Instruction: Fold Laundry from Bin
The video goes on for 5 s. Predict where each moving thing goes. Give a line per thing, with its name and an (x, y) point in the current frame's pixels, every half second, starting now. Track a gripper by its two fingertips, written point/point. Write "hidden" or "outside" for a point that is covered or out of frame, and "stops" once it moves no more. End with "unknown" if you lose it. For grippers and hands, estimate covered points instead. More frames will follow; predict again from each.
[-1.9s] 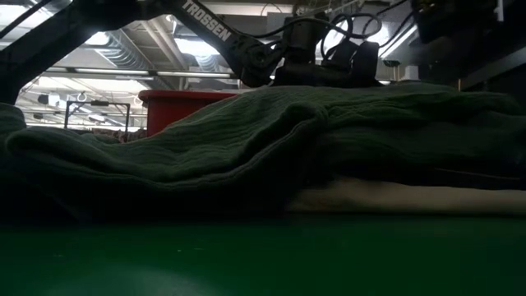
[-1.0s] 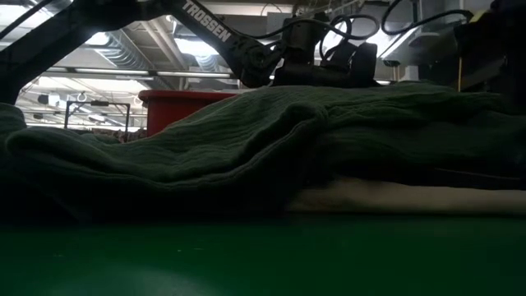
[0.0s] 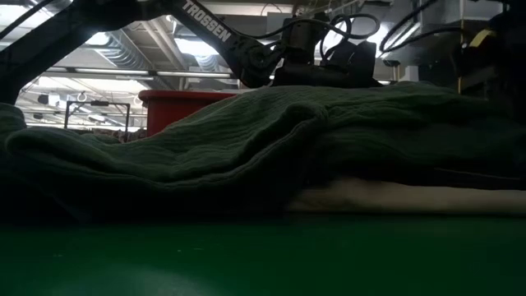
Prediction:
green crinkled garment: (251, 150) (251, 150) (251, 148) (250, 144) (248, 136) (247, 130) (238, 126) (216, 123) (182, 124) (159, 130) (157, 140)
left gripper: (413, 95)/(409, 97) (413, 93)/(409, 94) (413, 80)/(410, 82) (400, 53)/(397, 56) (366, 16)/(362, 20) (327, 8)/(324, 11) outside outside outside (85, 44)/(81, 46) (96, 78)/(88, 78)
right gripper: (524, 132)/(518, 132) (523, 133)/(516, 133) (505, 113)/(498, 113) (468, 78)/(462, 78) (427, 29)/(421, 29) outside outside outside outside (48, 25)/(41, 25) (45, 41)/(37, 41)

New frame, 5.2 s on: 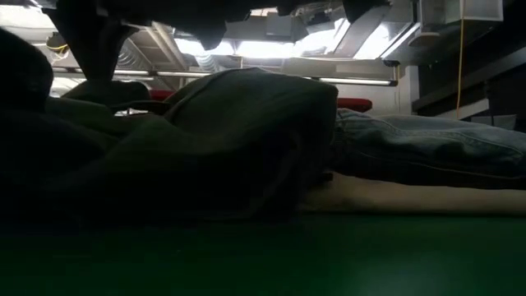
green crinkled garment: (158, 148) (158, 148) (156, 150) (153, 152) (152, 154) (153, 156) (156, 157) (159, 162) (160, 164) stops
left gripper: (107, 87)/(90, 87) (148, 45)/(140, 41) (181, 102)/(173, 100) (95, 120)/(87, 120) (52, 120)/(44, 120) (71, 50)/(63, 49) (148, 76)/(139, 77) (61, 97)/(58, 97) outside outside outside
right gripper: outside (215, 10)/(207, 7) (222, 90)/(215, 89) (256, 104)/(250, 103) (273, 107)/(266, 105) (256, 97)/(251, 93) (241, 79)/(235, 74) (258, 116)/(251, 113) (270, 140)/(261, 138) stops

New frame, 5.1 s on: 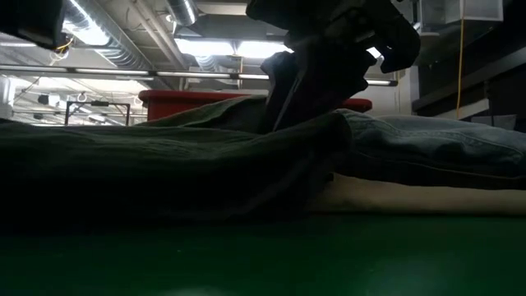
green crinkled garment: (160, 166) (161, 165) (162, 164) (162, 164) (162, 164) (162, 164) (162, 164) (161, 165) (160, 165) (160, 165) (150, 149)
left gripper: outside outside (125, 68)/(119, 69) (199, 91)/(193, 91) (228, 99)/(222, 101) (238, 104)/(231, 106) (237, 104)/(230, 107) (236, 104)/(229, 107) (181, 87)/(174, 89) (70, 75)/(64, 75) (80, 66)/(70, 72)
right gripper: (270, 140)/(261, 138) (270, 116)/(262, 113) (281, 78)/(274, 73) (294, 76)/(288, 71) (316, 88)/(308, 82) (324, 97)/(313, 83) (307, 103)/(285, 93) (292, 115)/(245, 117) (275, 127)/(259, 127) (271, 127)/(261, 127) (265, 89)/(255, 88)

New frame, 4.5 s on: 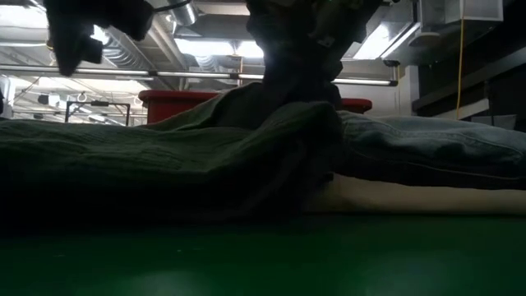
green crinkled garment: (160, 165) (150, 149) (140, 132) (143, 119) (199, 117) (240, 102) (278, 89) (320, 84) (355, 81) (364, 88) (368, 89)
cream cloth: hidden hidden hidden hidden (122, 187) (132, 187) (143, 187) (148, 187) (153, 187) stops
left gripper: (70, 75)/(64, 75) (80, 66)/(70, 72) (90, 57)/(75, 70) (101, 50)/(83, 69) (113, 55)/(98, 71) (135, 63)/(123, 75) (159, 67)/(148, 79) (180, 68)/(168, 80) (203, 68)/(192, 80) (233, 64)/(229, 80) (278, 82)/(269, 100)
right gripper: (271, 127)/(261, 127) (265, 89)/(255, 88) (259, 51)/(250, 49) (261, 21)/(252, 18) (295, 21)/(286, 18) (317, 11)/(308, 9) (353, 14)/(344, 13) (403, 32)/(395, 31) (446, 52)/(438, 52) (459, 84)/(451, 84) (462, 90)/(454, 90)

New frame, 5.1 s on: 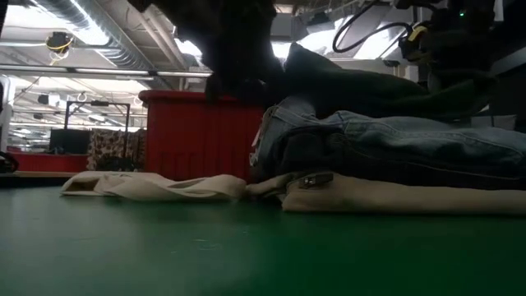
green crinkled garment: (368, 89) (374, 89) (379, 90) (385, 90) (386, 91) (386, 91) (386, 92) (384, 94) (381, 97) stops
folded light blue jeans: (399, 136) (395, 137) (391, 138) (386, 139) (386, 139) (386, 139) (386, 139) (381, 139) (374, 141) (370, 141) (370, 141)
folded dark blue jeans: (393, 164) (389, 165) (385, 166) (381, 166) (381, 166) (381, 166) (380, 166) (376, 166) (367, 167) (362, 168) (362, 168)
folded khaki pants: (407, 197) (401, 197) (394, 197) (388, 197) (388, 197) (388, 197) (387, 197) (381, 197) (365, 196) (355, 196) (355, 196)
cream cloth: (153, 187) (153, 187) (153, 187) (153, 187) (153, 187) (153, 187) (153, 187) (152, 187) (146, 186) (141, 186) (141, 186)
left gripper: (288, 86)/(278, 105) (278, 96)/(269, 109) (268, 106)/(261, 113) (258, 116)/(252, 118) (258, 105)/(248, 113) (266, 95)/(258, 103) (275, 99)/(270, 107) (275, 117)/(268, 119) (253, 120)/(247, 122) (236, 119)/(228, 122) (239, 91)/(230, 100)
right gripper: (462, 90)/(454, 90) (468, 86)/(460, 86) (475, 82)/(466, 82) (481, 78)/(473, 78) (484, 79)/(476, 79) (485, 80)/(477, 80) (485, 80)/(477, 80) (485, 80)/(477, 80) (485, 80)/(477, 80) (486, 81)/(477, 81) (483, 76)/(474, 75)

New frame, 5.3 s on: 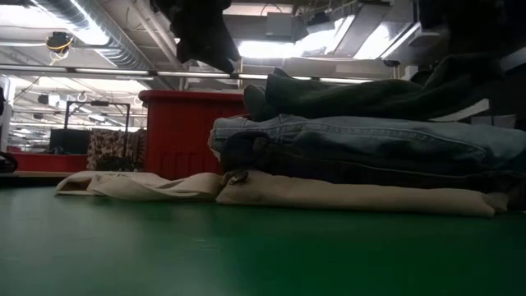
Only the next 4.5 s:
green crinkled garment: (379, 96) (381, 101) (381, 101) (380, 104) (376, 108) stops
left gripper: (239, 59)/(232, 74) (246, 51)/(239, 68) (258, 77)/(249, 88) (256, 97)/(249, 103) (241, 111)/(235, 115) (239, 107)/(228, 111) (252, 60)/(242, 68) (277, 37)/(270, 46) (299, 61)/(291, 68) (290, 101)/(281, 104)
right gripper: (478, 66)/(468, 64) (473, 21)/(440, 21) (481, 41)/(457, 44) (485, 92)/(468, 92) (485, 136)/(473, 132) (485, 136)/(473, 131) (468, 98)/(453, 99) (439, 65)/(427, 68) (424, 72)/(415, 72) (425, 104)/(415, 102)

